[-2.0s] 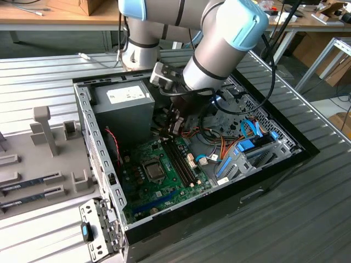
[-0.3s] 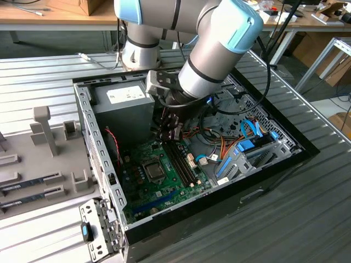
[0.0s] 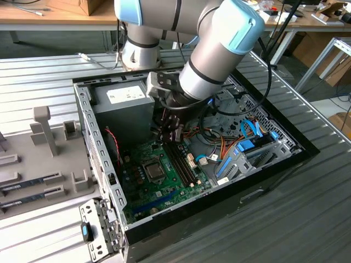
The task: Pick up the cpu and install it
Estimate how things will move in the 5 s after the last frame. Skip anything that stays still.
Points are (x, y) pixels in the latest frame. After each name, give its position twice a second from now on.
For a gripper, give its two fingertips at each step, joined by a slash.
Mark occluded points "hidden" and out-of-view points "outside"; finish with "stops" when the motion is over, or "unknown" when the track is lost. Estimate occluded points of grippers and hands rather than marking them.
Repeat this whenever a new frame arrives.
gripper: (159, 141)/(159, 141) (160, 143)/(160, 144) (160, 145)/(160, 145) (161, 147)/(161, 147) (161, 149)/(161, 149) (162, 150)/(162, 150) (162, 149)/(162, 149) (165, 154)/(165, 154) stops

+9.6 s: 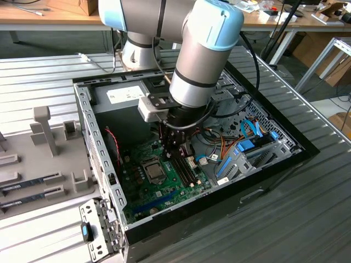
gripper: (166, 159)/(166, 160) (164, 161)/(165, 161) (165, 162)/(165, 162) (164, 161)/(164, 161) (164, 158)/(164, 158) (163, 155)/(163, 155) (162, 152)/(162, 152) (163, 150)/(163, 151) (163, 151)/(163, 152) (164, 153)/(164, 153) (166, 155)/(166, 155)

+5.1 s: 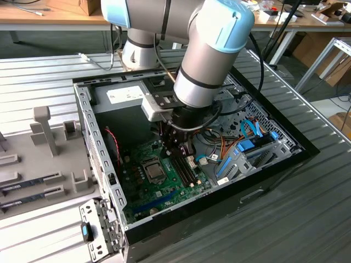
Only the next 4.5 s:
gripper: (166, 156)/(166, 156) (166, 158)/(166, 158) (166, 160)/(167, 161) (167, 164)/(167, 165) (167, 168)/(167, 168) (167, 170)/(167, 171) (168, 171)/(168, 171) (171, 172)/(171, 172) stops

